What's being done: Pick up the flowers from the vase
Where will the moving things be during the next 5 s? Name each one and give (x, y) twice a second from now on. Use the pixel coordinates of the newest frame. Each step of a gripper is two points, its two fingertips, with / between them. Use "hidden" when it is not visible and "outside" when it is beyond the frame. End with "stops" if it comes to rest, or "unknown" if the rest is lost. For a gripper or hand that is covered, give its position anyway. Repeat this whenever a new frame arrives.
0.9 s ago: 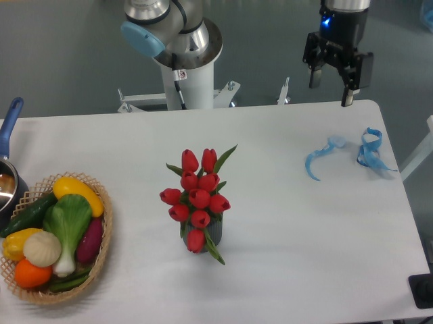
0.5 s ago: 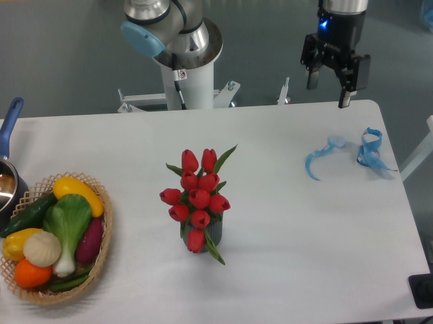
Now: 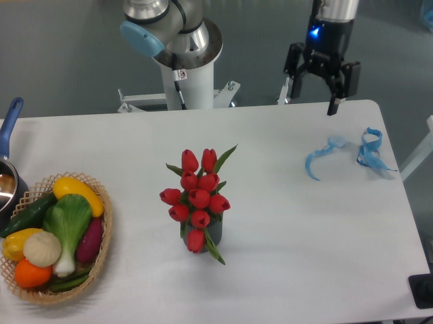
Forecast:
red tulip bouquet: (199, 199) (199, 199) (199, 199) (199, 199) (199, 199) (199, 199) (200, 202) (202, 201) (209, 188) (220, 161) (232, 134)
gripper: (332, 111)/(297, 96) (295, 143)/(258, 126) (242, 163)/(209, 139) (232, 192)/(200, 166) (231, 210)/(199, 182) (222, 215)/(191, 187) (213, 217)/(193, 198) (211, 215)/(197, 202) (206, 199)/(189, 186) (204, 174)/(184, 161) (224, 159)/(200, 145)

